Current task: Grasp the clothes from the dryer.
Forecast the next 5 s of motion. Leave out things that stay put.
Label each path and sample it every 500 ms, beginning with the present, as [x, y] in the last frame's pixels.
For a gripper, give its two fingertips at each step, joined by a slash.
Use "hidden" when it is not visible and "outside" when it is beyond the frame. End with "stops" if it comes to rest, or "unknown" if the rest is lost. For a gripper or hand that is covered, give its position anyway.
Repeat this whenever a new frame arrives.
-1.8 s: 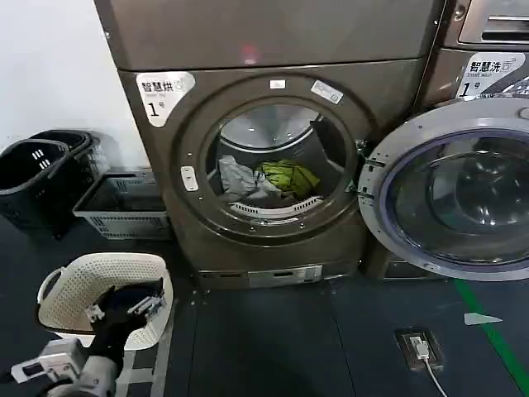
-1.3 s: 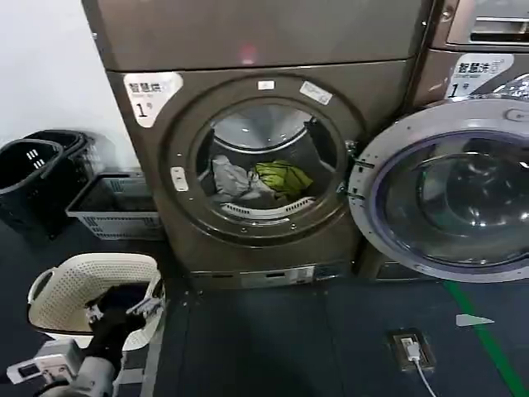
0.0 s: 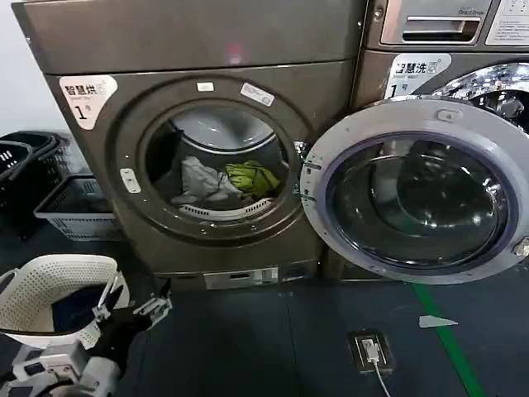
white cloth: [225, 189] [220, 190] [215, 191] [211, 192] [212, 198] [213, 204] [213, 208] [214, 212] stops
black two-finger gripper: [121, 286]/[169, 280] [126, 283]/[173, 278] [131, 280]/[178, 276] [136, 277]/[183, 274] [137, 273]/[184, 273] [139, 266]/[186, 268] [145, 247]/[189, 250] [150, 228]/[193, 231] [159, 205]/[199, 208] [179, 171]/[212, 173] [187, 158]/[218, 160]

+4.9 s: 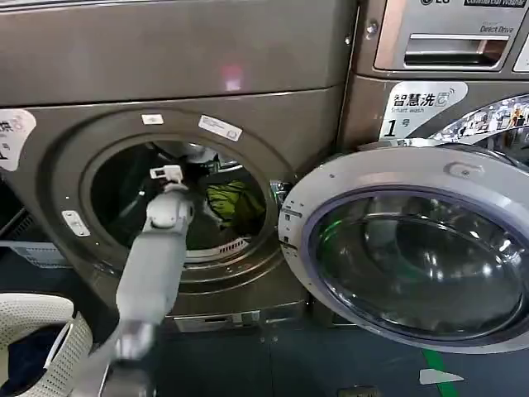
white cloth: [215, 216] [215, 216] [215, 216] [215, 216] [215, 217] [214, 219] [216, 222] [222, 218] [223, 201] [213, 193] [203, 195]
black two-finger gripper: [186, 153]/[217, 156] [191, 178]/[221, 180] [196, 203]/[224, 204] [193, 220]/[223, 221] [192, 229]/[218, 230] [199, 229]/[210, 229] [209, 224]/[214, 223] [223, 198]/[228, 198] [218, 162]/[224, 162] [193, 149]/[199, 150] [183, 153]/[188, 154]

